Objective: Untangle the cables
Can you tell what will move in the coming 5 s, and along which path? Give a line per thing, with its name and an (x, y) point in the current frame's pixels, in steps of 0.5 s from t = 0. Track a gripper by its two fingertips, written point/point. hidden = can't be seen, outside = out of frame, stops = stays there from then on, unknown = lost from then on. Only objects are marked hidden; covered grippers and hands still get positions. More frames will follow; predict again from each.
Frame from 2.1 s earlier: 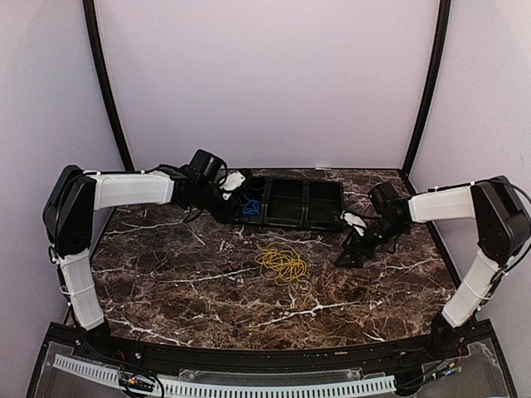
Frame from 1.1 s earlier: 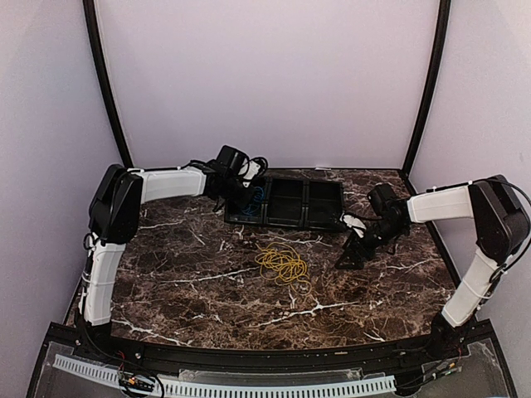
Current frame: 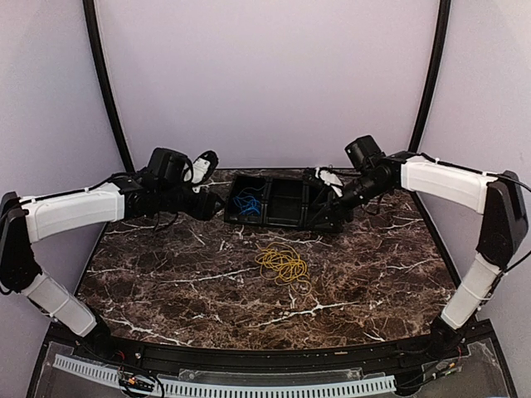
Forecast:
yellow cable: (281, 261) (281, 261) (281, 261) (286, 257) (291, 235) (309, 184) (340, 138) (367, 120) (358, 133) (331, 160) (335, 158)
yellow cable: (282, 265) (282, 265) (282, 265) (285, 265) (289, 265) (288, 262) (284, 257) (301, 250) (314, 248) (326, 249) (331, 251)
yellow cable: (287, 268) (287, 268) (287, 268) (289, 269) (292, 269) (291, 266) (286, 261) (303, 254) (317, 251) (328, 251) (332, 254)
robot's left gripper: (210, 198)/(225, 205) (221, 211)/(234, 218) (244, 228)/(255, 238) (285, 246)/(297, 261) (294, 239)/(302, 246) (285, 251)/(291, 256) (260, 259)/(267, 264) (239, 280)/(244, 283) (265, 236)/(283, 248) (307, 223)/(324, 237) (327, 231)/(343, 244)
robot's right gripper: (310, 228)/(313, 208) (291, 257)/(292, 242) (286, 249)/(286, 249) (284, 231)/(284, 231) (292, 207)/(292, 206) (323, 140)/(323, 139) (378, 72)/(378, 71) (406, 42)/(406, 42) (405, 61)/(405, 61) (363, 107)/(363, 107) (366, 111)/(366, 111)

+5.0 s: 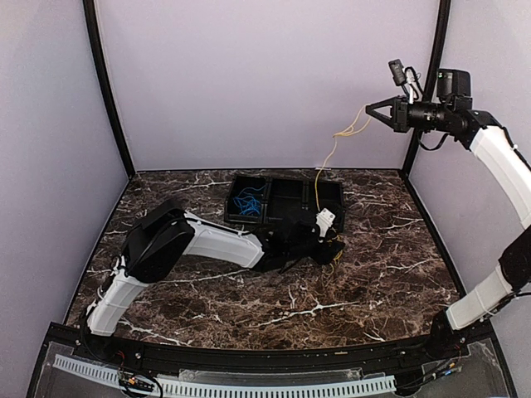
yellow cable: (336, 158) (370, 148) (366, 181) (361, 241) (362, 249) (363, 250) (363, 250) (365, 240) (353, 163) (324, 166) (326, 182)
yellow cable: (331, 251) (306, 264) (264, 274) (258, 275) stops
yellow cable: (333, 255) (307, 265) (266, 277) stops
robot's left gripper: (328, 233)/(342, 245) (298, 262)/(301, 266) (252, 270)/(255, 273) (257, 262)/(259, 264) (257, 262)/(260, 264) (255, 264)/(259, 268) (250, 261)/(261, 269) (250, 255)/(261, 263) (249, 249)/(260, 257) (241, 242)/(253, 250) (241, 246)/(253, 254)
robot's right gripper: (367, 109)/(367, 109) (416, 78)/(417, 78) (424, 135)/(424, 135) (396, 229)/(405, 213) (338, 250)/(339, 233) (324, 245)/(329, 227) (332, 247)/(340, 232) (351, 222)/(351, 221) (351, 126)/(351, 126) (331, 138)/(331, 138) (329, 153)/(329, 153)

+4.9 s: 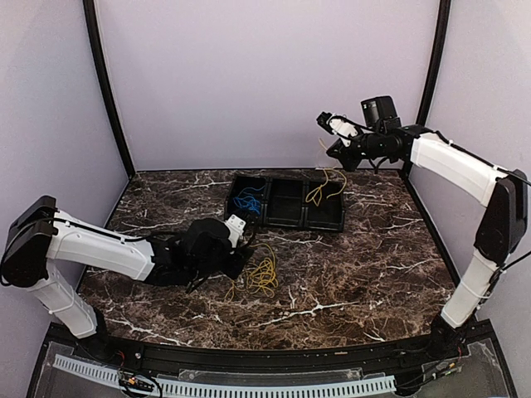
yellow cable: (325, 182) (328, 182) (332, 181) (334, 189) (329, 199) (325, 207) stops
robot's left gripper: (240, 244)/(252, 252) (241, 246)/(253, 254) (241, 246)/(253, 254) (241, 249)/(253, 257) (241, 249)/(252, 257) (240, 252)/(252, 260) (232, 241)/(250, 251) (219, 237)/(237, 242) (215, 246)/(233, 248) stops
robot's right gripper: (328, 153)/(329, 153) (334, 152)/(334, 152) (341, 149)/(342, 148) (331, 163)/(331, 162) (317, 179)/(318, 179) (324, 201)/(324, 200) (320, 208)/(326, 203) (308, 212)/(314, 200) (271, 268)/(272, 255) (262, 268)/(263, 256) (267, 277)/(264, 264)

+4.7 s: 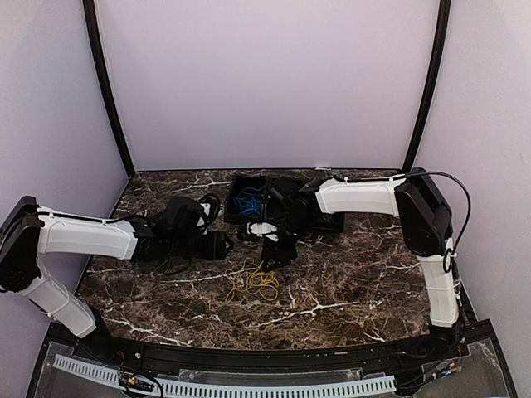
yellow cable: (251, 279) (247, 281) (246, 282) (246, 280) (247, 264) (259, 228) (282, 199) (299, 176) (306, 171) (285, 189) (269, 149)
yellow cable: (263, 283) (262, 288) (262, 285) (262, 285) (262, 282) (267, 279) (276, 283) (281, 285) (285, 289) stops
robot's left gripper: (215, 244)/(233, 245) (213, 246)/(231, 247) (211, 244)/(229, 245) (210, 244)/(228, 245) (222, 258)/(238, 268) (258, 217)/(274, 230) (273, 241)/(276, 244) (256, 259)/(258, 261) (237, 259)/(242, 264) (219, 246)/(219, 246) (172, 167)/(172, 167)
robot's right gripper: (264, 272)/(264, 259) (267, 281)/(264, 267) (258, 267)/(258, 254) (258, 273)/(257, 262) (254, 254)/(254, 254) (258, 223)/(258, 222) (305, 111)/(305, 110) (348, 69)/(348, 69) (377, 61)/(377, 60) (372, 96)/(372, 95) (390, 130)/(391, 130)

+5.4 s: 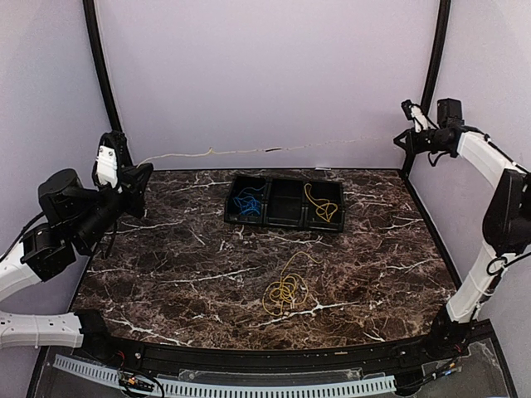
yellow cable: (265, 150) (283, 207) (300, 182) (317, 177) (317, 193) (316, 196) (317, 198) (316, 202) (315, 204) (314, 201) (314, 199)
robot's left gripper: (152, 166)/(153, 166) (236, 173)/(236, 174) (293, 132)/(294, 132) (319, 149)/(320, 149) (313, 174)/(313, 174) (307, 178)/(307, 178) (307, 184)/(307, 184) (312, 185)/(312, 185) (305, 190)/(316, 189) (264, 201)/(280, 203) (243, 216)/(260, 219)
robot's right gripper: (394, 141)/(394, 141) (344, 156)/(344, 156) (342, 156)/(343, 156) (344, 145)/(345, 145) (325, 183)/(325, 183) (328, 188)/(338, 183) (327, 181)/(336, 174) (314, 187)/(322, 180) (320, 184)/(321, 183) (332, 183)/(332, 183) (321, 185)/(321, 184)

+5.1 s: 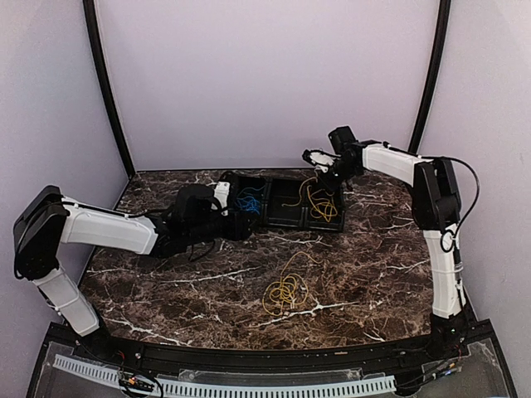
yellow cable: (322, 207) (325, 213) (328, 212) (328, 212) (328, 212) (330, 214) (331, 215) stops
yellow cable: (314, 199) (316, 207) (321, 206) (321, 206) (322, 207) (325, 210) (328, 212) (329, 213) (330, 215) stops
robot's left gripper: (242, 216)/(259, 219) (238, 218)/(255, 221) (237, 221)/(254, 224) (237, 221)/(254, 225) (237, 222)/(254, 225) (237, 222)/(254, 225) (239, 227)/(255, 230) stops
robot's right gripper: (319, 186)/(320, 186) (321, 207)/(323, 205) (327, 192)/(334, 184) (317, 188)/(324, 180) (318, 191)/(319, 190) (326, 208)/(327, 208) (326, 209)/(328, 208) (331, 193)/(338, 187) (311, 216)/(316, 207) (312, 214)/(317, 205) (316, 208)/(321, 198)

